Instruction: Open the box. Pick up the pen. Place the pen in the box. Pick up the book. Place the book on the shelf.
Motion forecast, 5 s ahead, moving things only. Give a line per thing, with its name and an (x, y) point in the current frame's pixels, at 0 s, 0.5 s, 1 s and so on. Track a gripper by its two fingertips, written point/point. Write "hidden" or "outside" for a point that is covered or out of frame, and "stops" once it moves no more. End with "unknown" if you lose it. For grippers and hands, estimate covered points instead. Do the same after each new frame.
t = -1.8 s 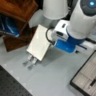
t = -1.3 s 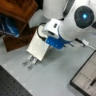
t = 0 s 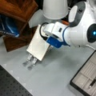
cream spiral notebook: (40, 42) (40, 42) (40, 42) (40, 42) (40, 42) (39, 42) (39, 41) (39, 39) (38, 35) (39, 29) (40, 23)
gripper: (48, 35)/(58, 42) (46, 34)/(55, 41) (44, 35)/(53, 41) (45, 35)/(53, 41) (47, 37)/(50, 39) (48, 38)/(49, 38) (48, 37)/(48, 38) (47, 34)/(47, 35) (48, 31)/(48, 31) (51, 26)/(51, 27) (52, 20)/(52, 21)

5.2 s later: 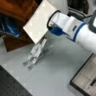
cream spiral notebook: (41, 21) (40, 13) (37, 8) (33, 4) (30, 2) (30, 2) (33, 5) stops
gripper: (52, 18)/(52, 19) (49, 11)/(50, 11) (45, 6)/(46, 7) (39, 1)/(40, 2) outside outside outside outside outside/(48, 3) outside/(54, 6) (44, 2)/(58, 10)

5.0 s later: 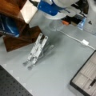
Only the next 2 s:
gripper: (44, 2)/(58, 10) (44, 12)/(59, 19) (47, 20)/(61, 26) (49, 26)/(62, 31) (50, 28)/(63, 33)

